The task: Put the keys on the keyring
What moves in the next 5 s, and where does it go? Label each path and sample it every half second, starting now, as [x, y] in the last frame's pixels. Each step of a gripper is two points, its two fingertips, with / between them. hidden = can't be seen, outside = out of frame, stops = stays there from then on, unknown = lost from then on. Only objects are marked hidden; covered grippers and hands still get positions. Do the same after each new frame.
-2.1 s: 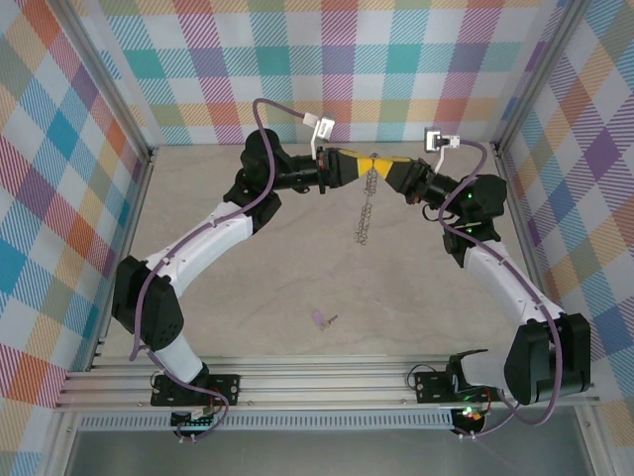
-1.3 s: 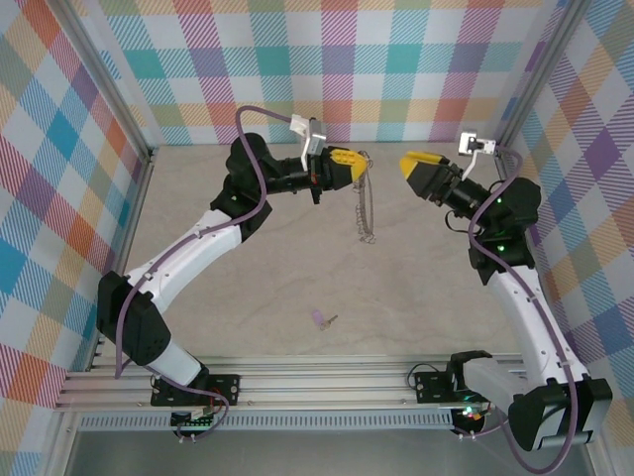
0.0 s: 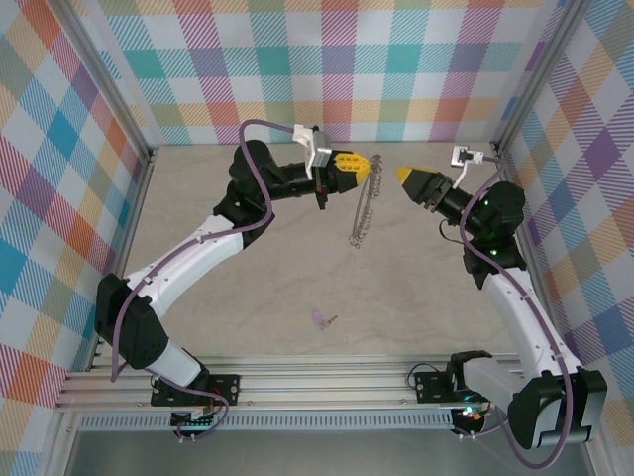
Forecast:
large metal keyring with loops: [367, 201] [367, 189] [366, 185] [365, 180] [356, 183] [349, 198] [368, 187] [369, 182] [373, 186] [366, 188] [363, 188]
robot's left gripper: [370, 167]/[370, 167] [368, 152]/[368, 153] [371, 143]/[371, 143] [367, 146]/[368, 146] [364, 145]/[364, 145] [358, 164]/[358, 164] [366, 154]/[366, 154] [369, 148]/[369, 148] stops
robot's right gripper: [400, 169]/[407, 169] [394, 123]/[403, 129] [402, 115]/[413, 122] [398, 118]/[408, 126] [388, 154]/[395, 154] [389, 152]/[392, 147] [388, 154]/[390, 149] [384, 150]/[385, 147] [382, 148]/[382, 145] [377, 149]/[377, 147] [375, 148]/[375, 148]

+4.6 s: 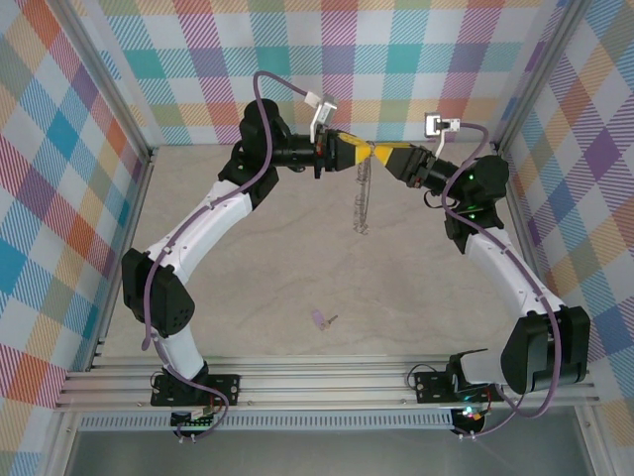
large metal keyring with loops: [364, 188] [363, 188] [365, 182] [369, 171] [368, 168] [364, 174] [367, 187] [364, 202] [368, 195] [368, 186] [369, 179]
robot's left gripper: [370, 150]/[370, 150] [371, 149]/[371, 150] [353, 131]/[357, 136] [355, 124]/[356, 127] [357, 128]/[358, 130] [361, 137]/[361, 139] [357, 148]/[358, 153] [358, 163]/[358, 168] [358, 155]/[357, 160] [356, 137]/[356, 139] [363, 140]/[361, 142]
robot's right gripper: [377, 149]/[377, 148] [376, 147]/[376, 147] [377, 136]/[377, 136] [381, 128]/[381, 128] [380, 128]/[380, 128] [375, 135]/[375, 135] [378, 142]/[378, 142] [375, 158]/[375, 157] [376, 155]/[376, 155] [382, 141]/[382, 141] [383, 138]/[383, 138]

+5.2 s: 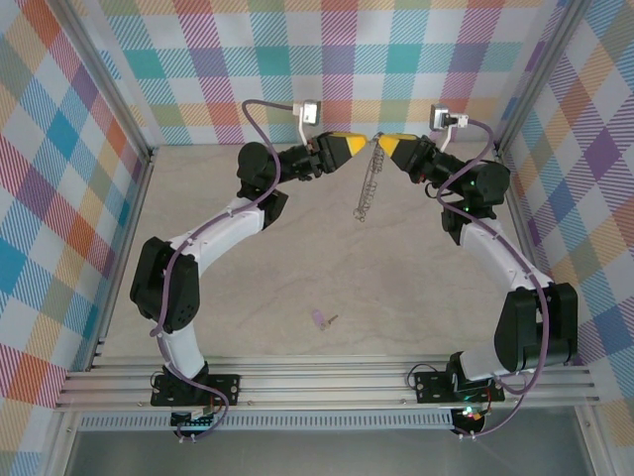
robot's left gripper: [366, 139]/[365, 141] [369, 140]/[368, 142] [373, 143]/[372, 145] [375, 144]/[374, 146] [375, 147]/[375, 149] [371, 147]/[371, 149] [370, 144]/[370, 147] [372, 143]/[372, 146] [378, 145]/[377, 147] stops

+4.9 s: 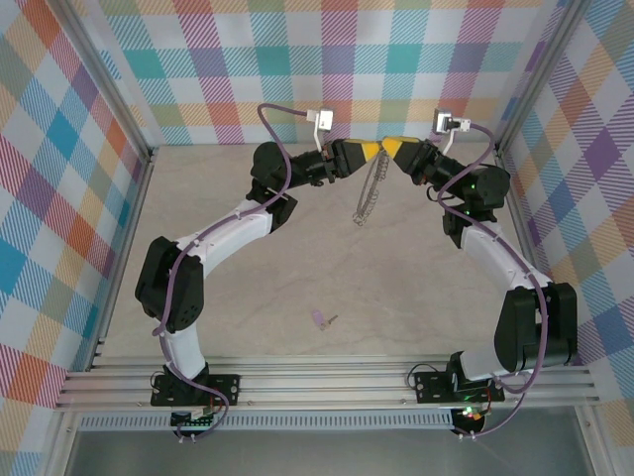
large metal keyring with loops: [371, 183] [376, 185] [382, 190] [375, 198] [371, 205] [366, 205] [349, 183] [330, 198] [308, 190] stops
robot's left gripper: [379, 147]/[379, 148] [382, 148]/[381, 148] [384, 156]/[384, 156] [377, 163]/[377, 163] [379, 176]/[379, 176] [376, 169]/[376, 170] [343, 158]/[343, 158] [321, 163]/[321, 163] [312, 158]/[312, 159] [309, 157]/[309, 157] [306, 159]/[306, 159]
robot's right gripper: [387, 140]/[387, 140] [388, 141]/[388, 141] [417, 138]/[417, 136] [428, 159]/[431, 163] [420, 178]/[423, 186] [377, 218]/[384, 225] [344, 276]/[356, 280] [323, 307]/[335, 308] [320, 322]/[329, 322] stops

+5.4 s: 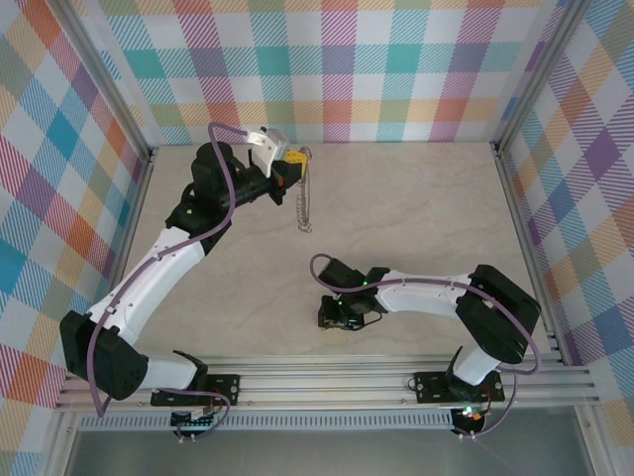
large metal keyring with loops: [304, 189] [307, 189] [311, 189] [314, 188] [311, 188] [307, 188] [322, 193] [336, 198] [351, 202] [357, 205] [363, 208]
key with purple tag: [323, 319] hidden hidden hidden hidden [343, 297] [354, 262] [366, 228] [377, 193] stops
robot's left gripper: [304, 158]/[304, 158] [304, 158]/[304, 158] [303, 157]/[303, 157] [303, 158]/[303, 158] [303, 157]/[303, 157] [303, 157]/[304, 157] [317, 154]/[317, 154] [347, 175]/[347, 176] [352, 175]/[352, 175] [357, 177]/[357, 177] [361, 176]/[361, 176]
robot's right gripper: [323, 325]/[330, 325] [321, 325]/[328, 326] [319, 324]/[324, 325] [320, 325]/[323, 325] [321, 326]/[321, 326] [345, 284]/[346, 285] [365, 215]/[366, 215] [382, 190]/[382, 190] [384, 185]/[384, 185] [388, 180]/[388, 180] [387, 179]/[387, 179]

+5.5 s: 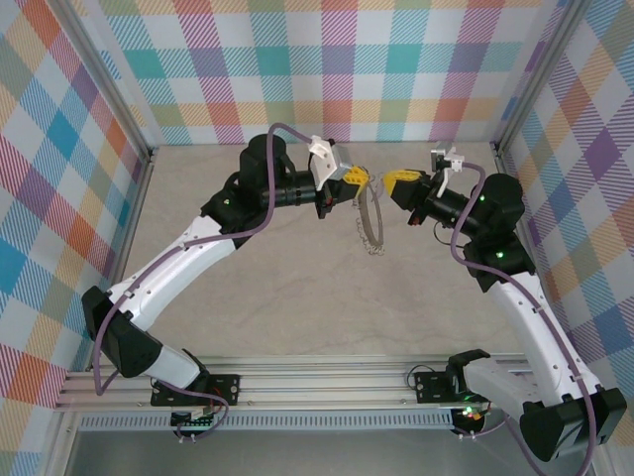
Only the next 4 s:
large metal keyring with loops: [369, 211] [369, 210] [370, 211] [370, 210] [370, 210] [372, 210] [373, 208] [369, 197] [361, 180]
key with purple tag: [378, 189] [378, 188] [376, 189] [374, 190] [374, 190] [377, 191] [379, 191] [384, 181] [376, 164]
robot's left gripper: [367, 180]/[367, 180] [371, 181]/[371, 181] [373, 181]/[373, 182] [374, 181]/[374, 182] [374, 181]/[374, 182] [375, 179]/[375, 180] [376, 175]/[376, 176] [383, 164]/[383, 164] [369, 146]/[369, 146]
robot's right gripper: [386, 176]/[387, 176] [386, 176]/[386, 176] [384, 177]/[384, 177] [383, 177]/[383, 177] [384, 176]/[384, 176] [385, 179]/[386, 179] [385, 181]/[385, 181] [389, 173]/[389, 172] [394, 177]/[402, 172]

